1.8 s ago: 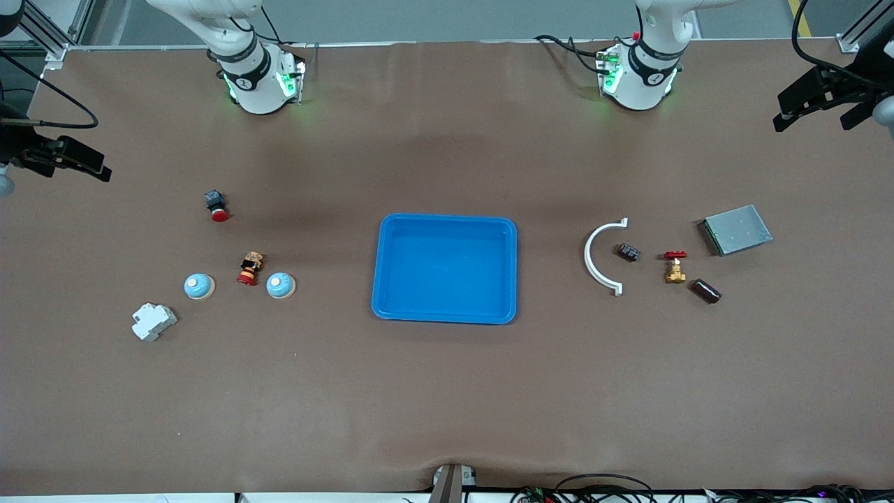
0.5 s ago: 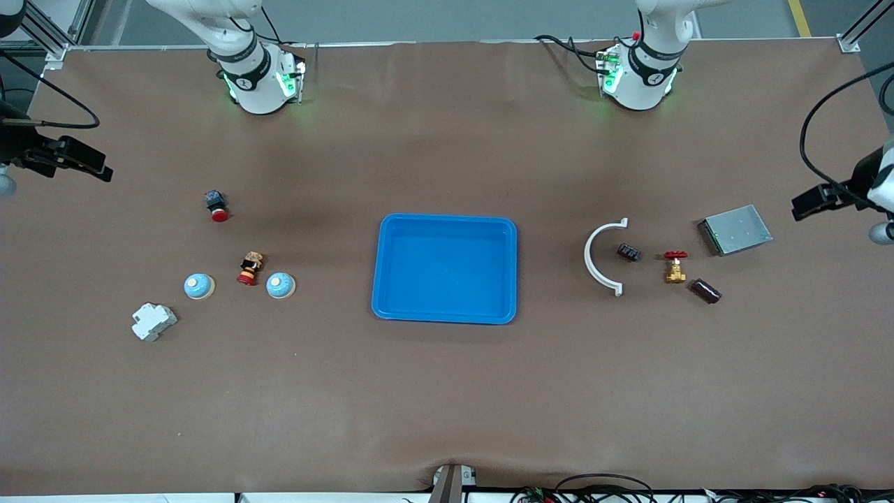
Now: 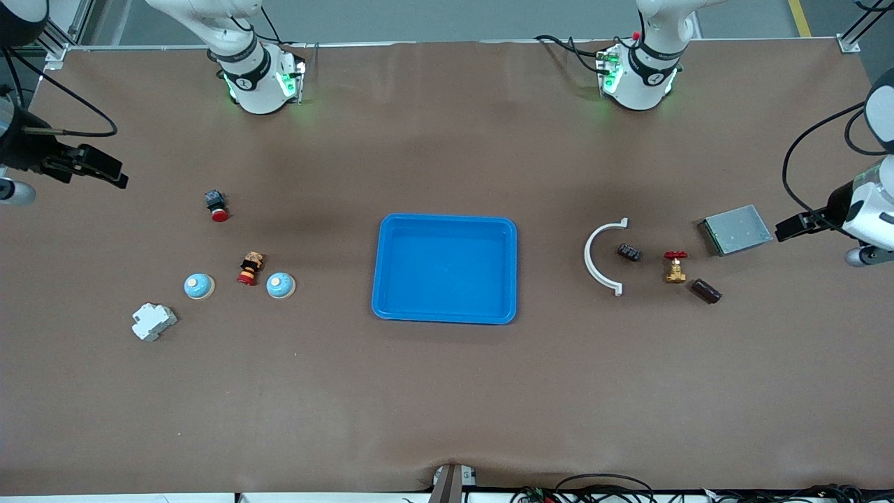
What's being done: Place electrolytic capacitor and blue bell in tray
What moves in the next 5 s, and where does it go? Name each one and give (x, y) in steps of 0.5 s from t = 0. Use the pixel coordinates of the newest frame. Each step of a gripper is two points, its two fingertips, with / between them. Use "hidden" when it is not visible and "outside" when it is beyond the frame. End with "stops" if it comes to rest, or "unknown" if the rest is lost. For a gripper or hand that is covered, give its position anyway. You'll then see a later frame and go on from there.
black cylindrical capacitor: (705, 291) (705, 291) (705, 291) (705, 291) (705, 291) (704, 292) (702, 296) (673, 294) (622, 285) (549, 268) (501, 258)
robot's left gripper: (779, 237)/(826, 226) (746, 264)/(781, 247) (725, 287)/(751, 263) (709, 300)/(728, 280) (699, 303)/(716, 286) (697, 299)/(705, 291) (697, 302)/(706, 293) (678, 302)/(686, 291) (620, 291)/(628, 279) (535, 267)/(543, 256) (490, 254)/(498, 244)
robot's right gripper: (73, 179)/(125, 184) (124, 215)/(172, 219) (161, 232)/(205, 239) (190, 250)/(231, 259) (224, 269)/(262, 279) (246, 280)/(281, 290) (252, 282)/(287, 289) (257, 280)/(292, 285) stops

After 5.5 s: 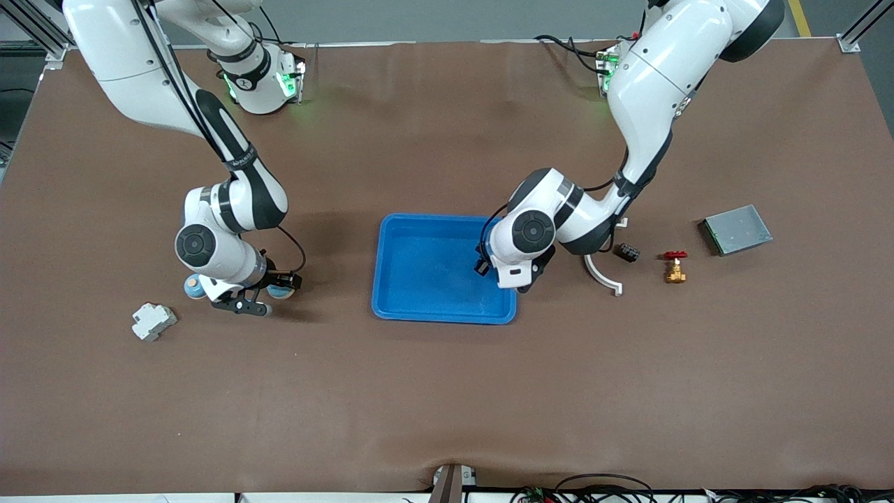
light blue bell: (281, 285) (281, 285) (298, 282) (330, 272) (369, 258) (388, 251) (398, 249) (403, 249) (409, 250) stops
robot's left gripper: (482, 258)/(490, 247) (478, 276)/(496, 247) (520, 285)/(538, 250) (585, 285)/(600, 246) (643, 279)/(655, 240) (638, 277)/(648, 241) (627, 270)/(637, 235) (625, 266)/(635, 233) (622, 265)/(630, 239) (624, 260)/(627, 247) (624, 264)/(627, 251)
robot's right gripper: (268, 281)/(295, 285) (269, 283)/(293, 285) (273, 279)/(298, 283) (321, 265)/(346, 273) (360, 246)/(384, 255) (377, 241)/(401, 251) (386, 239)/(410, 248) (392, 241)/(416, 250) stops

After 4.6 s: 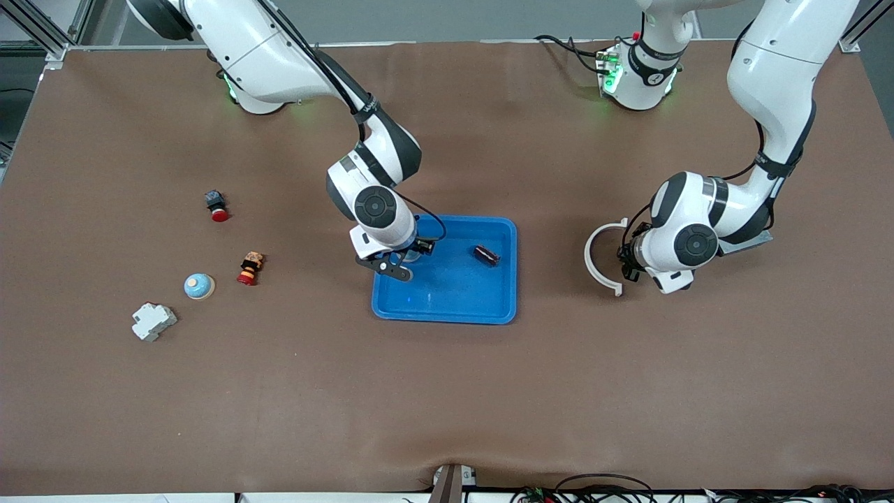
small black terminal block: (629, 253) (629, 258) (600, 271) (571, 283) (540, 293) (504, 292) (490, 290) stops
robot's left gripper: (624, 260)/(627, 248) (624, 266)/(628, 253) (626, 281)/(630, 268) (597, 290)/(602, 277) (536, 300)/(540, 287) (500, 299)/(503, 286) (483, 291)/(487, 279) (482, 309)/(491, 275) (537, 317)/(553, 280) (640, 307)/(668, 272) (714, 268)/(756, 238)
robot's right gripper: (398, 240)/(422, 249) (398, 240)/(422, 249) (394, 239)/(425, 250) (389, 239)/(422, 251) (332, 230)/(371, 241) (245, 230)/(288, 231) (173, 243)/(215, 235) (145, 261)/(186, 254) (146, 282)/(184, 277) (163, 283)/(199, 278) (170, 284)/(204, 279)

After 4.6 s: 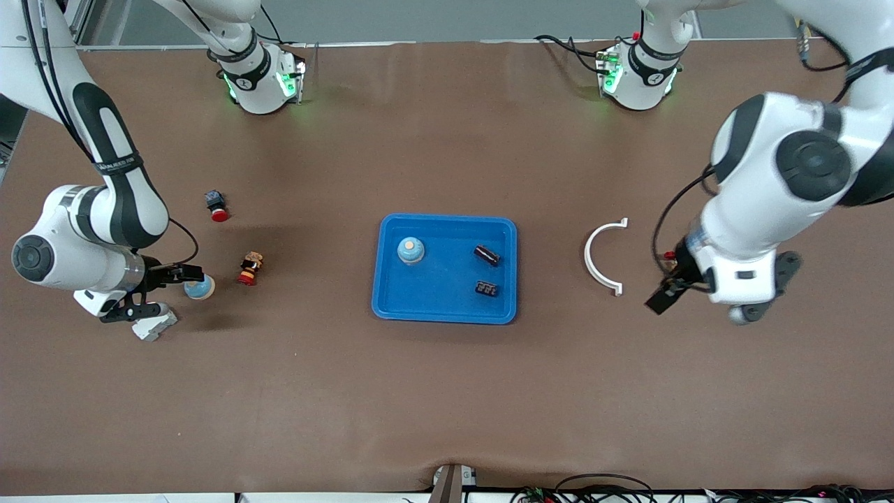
light blue bell: (198, 286) (198, 286) (198, 286) (198, 286) (194, 286) (190, 285) (210, 283) (247, 280) (300, 276) (359, 275) (387, 278)
robot's left gripper: (655, 304)/(685, 268) (724, 262)/(767, 234) (763, 214)/(819, 193) (769, 195)/(827, 183) (786, 179)/(847, 170) (780, 184)/(841, 176) (763, 194)/(822, 188) (772, 179)/(833, 175) (772, 179)/(834, 176) (769, 179)/(831, 177) (763, 178)/(825, 178)
robot's right gripper: (165, 283)/(200, 277) (170, 284)/(205, 279) (176, 286)/(209, 281) (175, 288)/(208, 283) (181, 288)/(204, 285) (178, 287)/(202, 283) (183, 282)/(209, 281) (233, 277)/(258, 282) (287, 269)/(311, 280) (345, 267)/(367, 280) (375, 269)/(396, 282)

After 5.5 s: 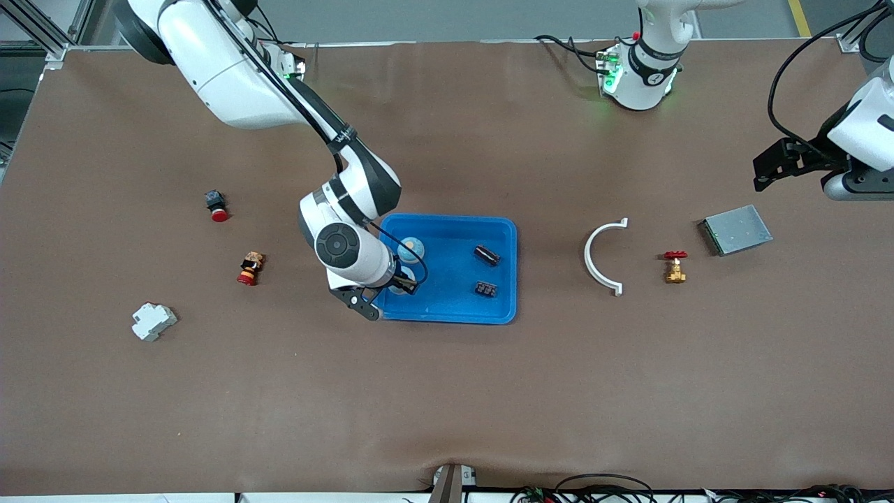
robot's right gripper: (390, 272)/(410, 285) (391, 275)/(411, 289) (391, 278)/(411, 291) (388, 276)/(413, 293) (384, 273)/(414, 292) (365, 247)/(401, 267) (287, 208)/(331, 225) (188, 186)/(238, 195) (114, 198)/(166, 203) (113, 196)/(166, 199) (115, 187)/(167, 191)

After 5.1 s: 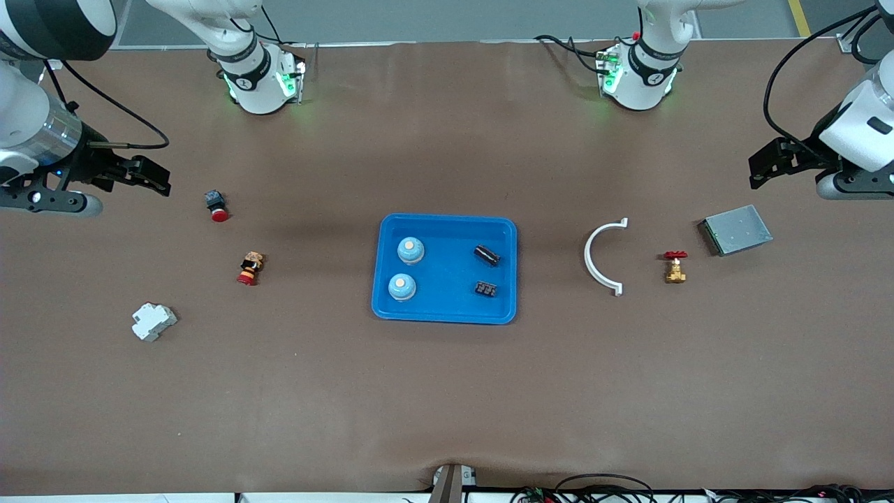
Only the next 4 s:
robot's left gripper: (754, 185)/(814, 184) (752, 185)/(812, 185) (753, 182)/(813, 182) (756, 179)/(817, 178) (757, 179)/(817, 178) (769, 174)/(831, 172) (778, 171)/(838, 169) (778, 177)/(839, 176) (774, 178)/(835, 178)
robot's right gripper: (114, 187)/(167, 191) (107, 186)/(160, 191) (35, 187)/(91, 190) (28, 188)/(85, 193) (34, 188)/(90, 191) (32, 187)/(89, 191) (34, 180)/(90, 184) (30, 179)/(87, 183) (21, 178)/(79, 182)

